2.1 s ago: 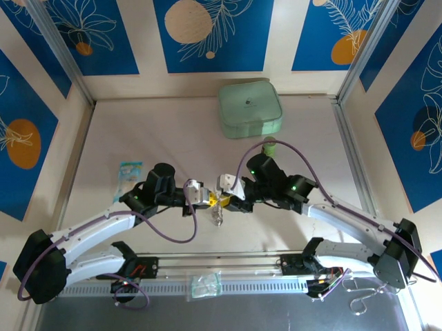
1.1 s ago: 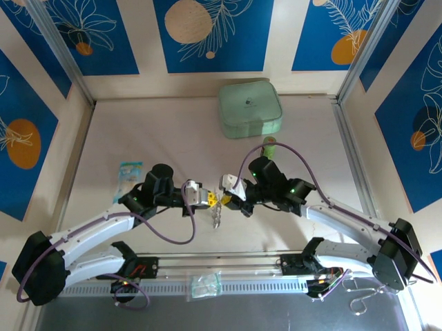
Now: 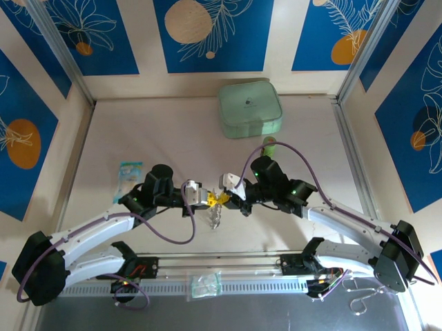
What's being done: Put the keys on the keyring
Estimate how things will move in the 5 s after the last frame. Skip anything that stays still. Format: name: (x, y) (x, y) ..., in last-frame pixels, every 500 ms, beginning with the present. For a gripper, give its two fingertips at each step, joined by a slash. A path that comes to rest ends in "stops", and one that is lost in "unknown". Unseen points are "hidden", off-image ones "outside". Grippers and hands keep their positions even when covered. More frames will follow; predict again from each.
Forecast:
metal keyring plate with small rings: (215, 210) (219, 208) (219, 208) (220, 206) (220, 209) (221, 205) (220, 207) (219, 209) (219, 205) (219, 201) (214, 191)
robot's left gripper: (217, 201)/(217, 201) (217, 200)/(217, 201) (217, 201)/(217, 201) (218, 195)/(218, 195) (217, 197)/(217, 197) (217, 198)/(217, 198) (217, 197)/(217, 197) (217, 196)/(217, 196) (216, 195)/(216, 195) (214, 178)/(216, 194) (171, 146)/(188, 156)
robot's right gripper: (220, 200)/(220, 200) (222, 202)/(222, 201) (223, 204)/(224, 196) (237, 205)/(240, 196) (232, 212)/(235, 202) (223, 212)/(226, 200) (220, 208)/(222, 197) (224, 198)/(224, 197) (225, 192)/(225, 192) (229, 185)/(229, 184) (209, 176)/(209, 176)

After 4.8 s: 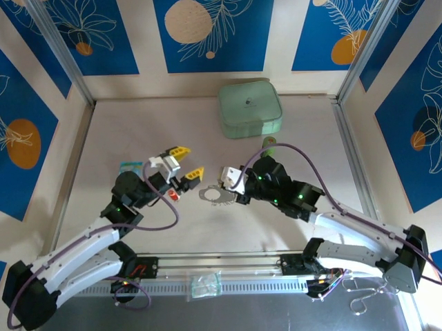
metal keyring plate with small rings: (218, 195) (208, 184) (209, 179) (223, 186) (228, 188) (231, 188) (231, 188) (232, 188) (233, 188) (233, 188) (235, 191)
robot's left gripper: (190, 151)/(202, 166) (159, 152)/(179, 156) (156, 154)/(176, 156) (156, 157)/(177, 159) (164, 161)/(184, 165) (182, 170)/(195, 174) (207, 195)/(217, 199) (215, 196)/(223, 200) (213, 198)/(219, 200) (216, 197)/(216, 197) (217, 209)/(217, 209)
robot's right gripper: (222, 181)/(223, 181) (207, 173)/(207, 173) (232, 170)/(232, 169) (256, 188)/(256, 188) (265, 191)/(269, 184) (253, 188)/(261, 186) (255, 195)/(263, 195) (259, 194)/(267, 195) stops

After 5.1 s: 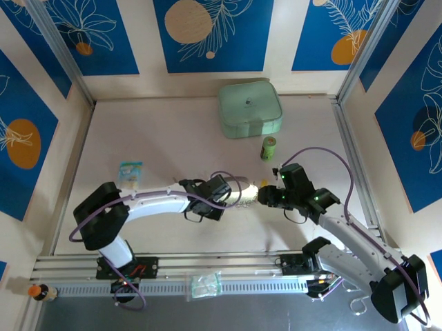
key with yellow tag: (265, 188) hidden (265, 188) (236, 201) (228, 206) (224, 208) (224, 209) (225, 210) (225, 210) hidden hidden
robot's left gripper: (216, 213)/(216, 213) (211, 193)/(219, 195) (193, 187)/(202, 189) (189, 193)/(198, 195) (186, 193)/(195, 194) stops
robot's right gripper: (261, 195)/(268, 196) (257, 190)/(264, 190) (253, 181)/(259, 181) (232, 194)/(237, 193) (230, 205)/(235, 202) (226, 203)/(230, 201) (228, 204)/(231, 201) (229, 205)/(233, 202) (230, 204)/(231, 202) (226, 205)/(227, 205) (226, 205)/(226, 205)

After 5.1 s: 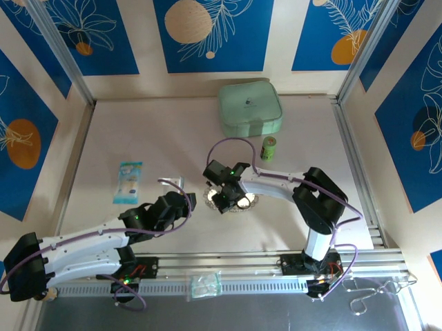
metal keyring plate with small rings: (231, 197) (231, 194) (231, 191) (221, 190) (218, 202) (218, 206) (216, 210) (214, 214) (216, 211) (213, 210) (211, 211)
key with yellow tag: hidden hidden hidden hidden (224, 188) (224, 193) (221, 199) (218, 205) (220, 206) (220, 209) (218, 212)
robot's left gripper: (183, 194)/(192, 194) (183, 194)/(192, 194) (183, 193)/(192, 194) (176, 174)/(190, 179) (193, 165)/(201, 174) (209, 192)/(210, 200) (215, 201)/(215, 207) (215, 205)/(215, 207) (214, 201)/(214, 201) stops
robot's right gripper: (225, 205)/(225, 205) (225, 207)/(226, 206) (225, 206)/(226, 206) (224, 188)/(224, 188) (222, 194)/(222, 194) (221, 202)/(221, 202) (220, 203)/(221, 203) (219, 205)/(219, 205) (227, 207)/(229, 198) (230, 205)/(231, 199) (220, 204)/(222, 197)

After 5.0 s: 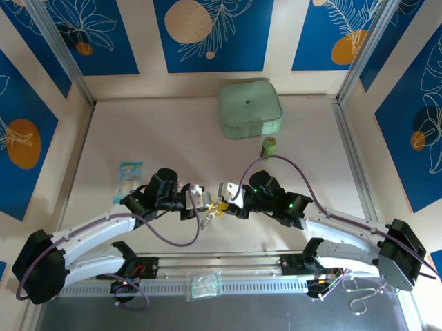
metal keyring plate with small rings: (211, 211) (211, 211) (211, 211) (212, 212) (213, 213) (210, 200) (191, 182) (157, 163) (137, 162) stops
key with yellow tag: (218, 212) (216, 214) (216, 214) (217, 215) (217, 214) (211, 198) (191, 180) hidden hidden hidden hidden
robot's left gripper: (212, 204)/(212, 204) (214, 204)/(214, 204) (214, 204)/(214, 204) (214, 205)/(214, 205) (215, 205)/(215, 205) (210, 195)/(210, 195) (192, 173)/(192, 173) (147, 152)/(147, 152) (124, 152)/(124, 152) stops
robot's right gripper: (220, 204)/(222, 197) (220, 205)/(220, 199) (219, 204)/(220, 202) (220, 204)/(220, 203) (218, 205)/(218, 205) (235, 192)/(242, 180) (236, 174)/(246, 169) (200, 171)/(210, 168) (175, 187)/(184, 182) (177, 187)/(182, 184) (183, 186)/(183, 186)

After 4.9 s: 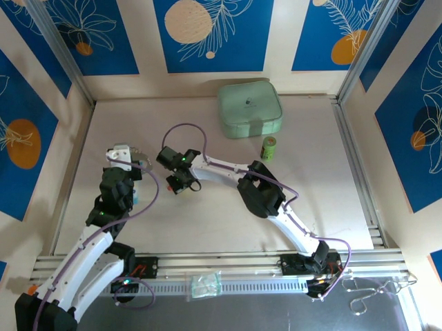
metal keyring plate with small rings: (133, 161) (147, 163) (162, 165) (171, 166) (172, 166) (172, 166) (172, 166) (173, 166) (173, 166) (182, 174) (199, 190)
key with yellow tag: hidden hidden hidden (172, 174) (172, 174) (172, 174) (172, 174) (173, 174) (173, 174) (182, 177) (199, 187)
key with red tag: (175, 186) (195, 202) (215, 219) (227, 228) (227, 228) (227, 228) (227, 227) (227, 227) (227, 227) (228, 210) (230, 194)
robot's left gripper: (123, 152)/(123, 152) (147, 153)/(147, 153) (169, 158)/(169, 158) (171, 158)/(171, 158) (171, 158)/(171, 158) (172, 158)/(172, 158) (172, 158)/(172, 158) (172, 159)/(172, 159) (172, 159)/(172, 159) (175, 161)/(175, 161) (198, 177)/(198, 177)
robot's right gripper: (181, 185)/(182, 185) (211, 198)/(211, 197) (234, 222)/(234, 222) (228, 221)/(232, 219) (227, 219)/(231, 217) (229, 219)/(232, 218) (228, 218)/(231, 217) (228, 218)/(231, 216) (229, 217)/(230, 217) (228, 208)/(228, 208) (236, 184)/(236, 184)

